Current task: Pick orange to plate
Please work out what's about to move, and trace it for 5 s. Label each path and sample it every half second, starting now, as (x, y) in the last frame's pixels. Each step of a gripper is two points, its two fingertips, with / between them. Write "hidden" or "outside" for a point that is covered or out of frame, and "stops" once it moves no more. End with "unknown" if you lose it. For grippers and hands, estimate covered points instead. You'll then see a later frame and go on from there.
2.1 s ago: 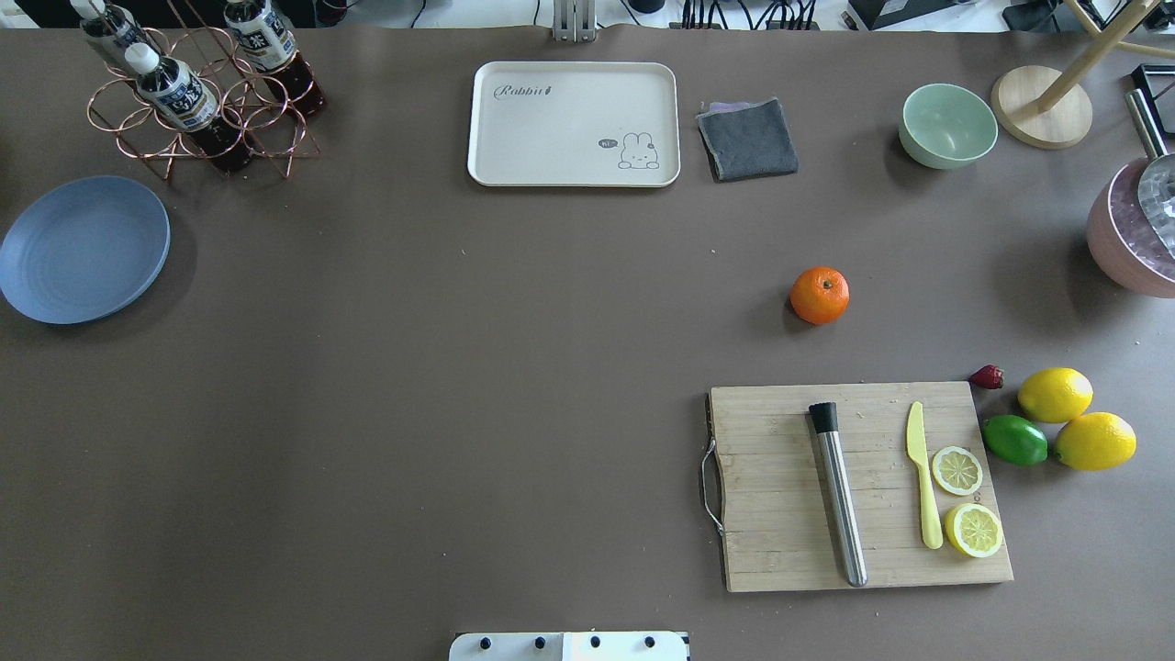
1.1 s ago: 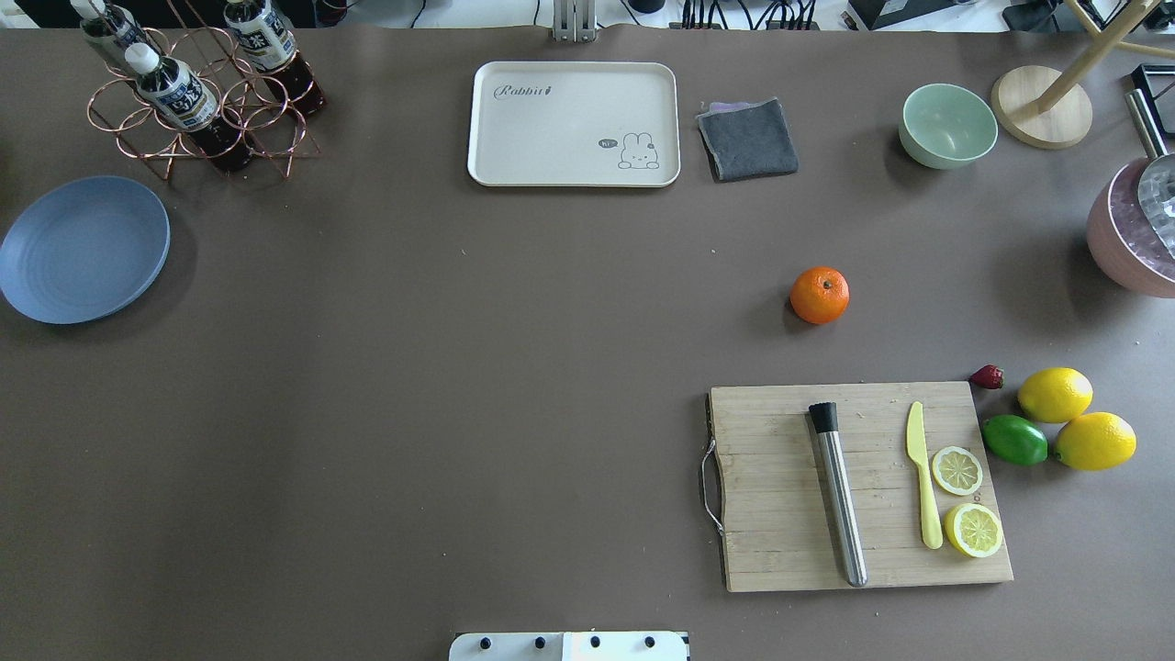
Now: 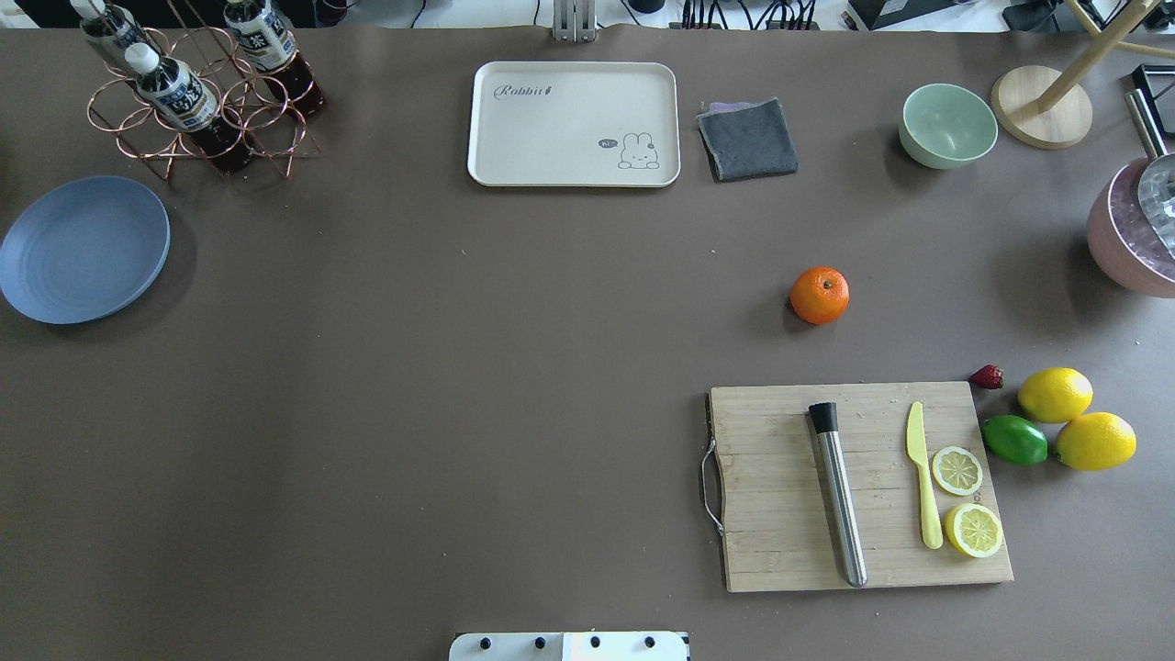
blue plate: (84, 250) (84, 250) (84, 250) (84, 250) (84, 250) (84, 250) (84, 250) (84, 250) (84, 250) (86, 261) (87, 278)
robot's left gripper: outside outside outside outside outside outside outside outside/(19, 251) outside/(43, 284) outside/(40, 296) (20, 296)/(28, 297)

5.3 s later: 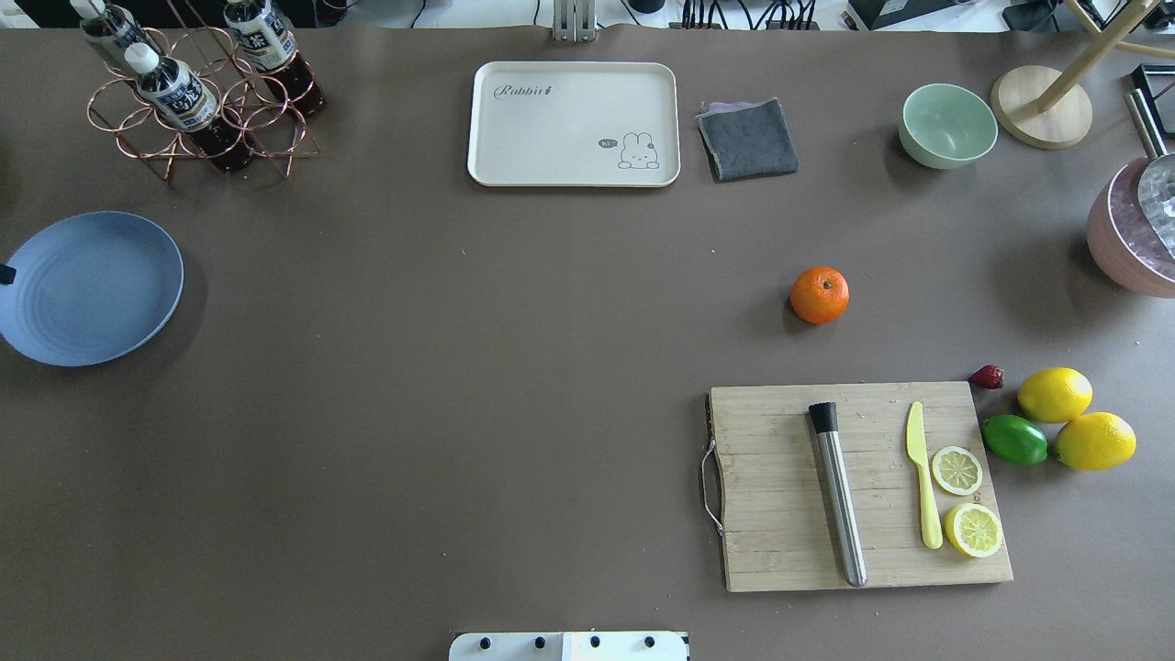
blue plate: (88, 288) (109, 246) (226, 235) (391, 273) (544, 310) (563, 340) (574, 346) stops
robot's left gripper: (23, 284)/(26, 284) (32, 239)/(34, 239) (147, 251)/(149, 250) (348, 289)/(350, 288) (459, 330)/(462, 329) (486, 360)/(489, 359) (503, 364)/(505, 364) (470, 339)/(516, 325) (453, 326)/(517, 305) (453, 324)/(517, 303) (445, 321)/(509, 304)
robot's right gripper: outside outside outside (1027, 169)/(1103, 177) (914, 189)/(988, 199) (867, 215)/(940, 224) (858, 223)/(930, 231) (839, 237)/(909, 242) (798, 259)/(865, 264) (785, 288)/(850, 293) (785, 274)/(836, 279)

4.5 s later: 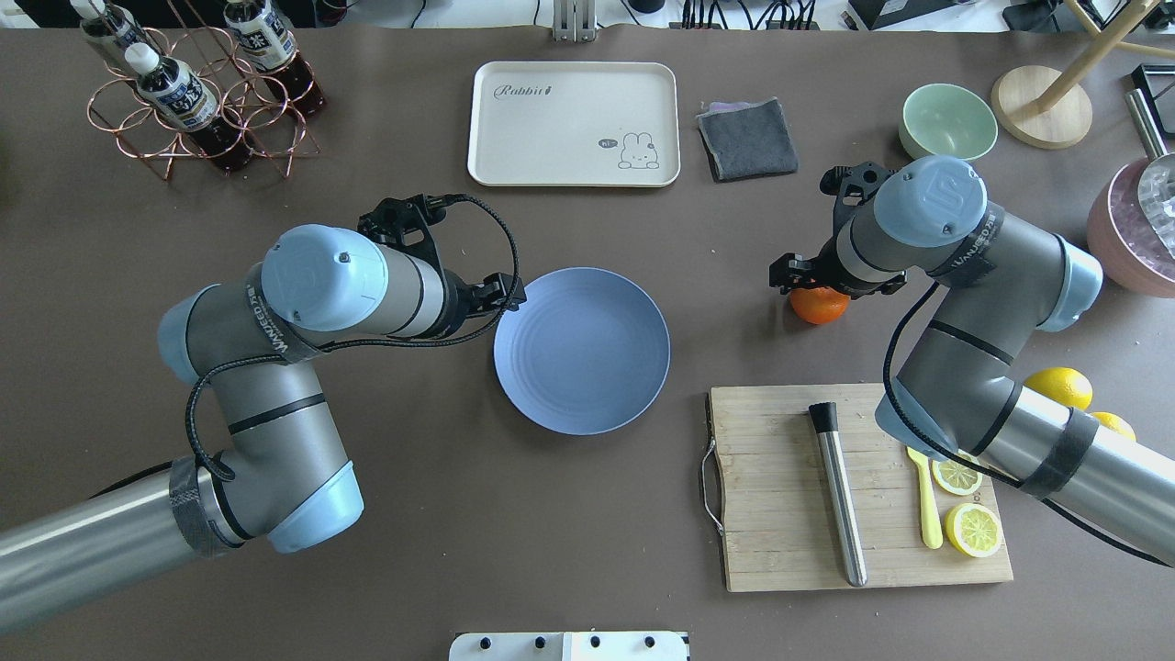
orange: (819, 294) (807, 278) (741, 279) (668, 296) (628, 319) (587, 343) stops
robot's left gripper: (453, 324)/(517, 303) (448, 323)/(512, 304) (335, 291)/(401, 290) (218, 293)/(282, 297) (154, 305)/(216, 307) (147, 307)/(207, 308) (123, 304)/(182, 307) outside/(31, 285) outside outside outside
robot's right gripper: (785, 288)/(850, 292) (786, 276)/(838, 281) (720, 257)/(774, 264) (614, 298)/(669, 303) (565, 330)/(619, 331) (553, 339)/(615, 339) (548, 298)/(622, 303) (752, 261)/(834, 258) (1097, 238)/outside outside outside

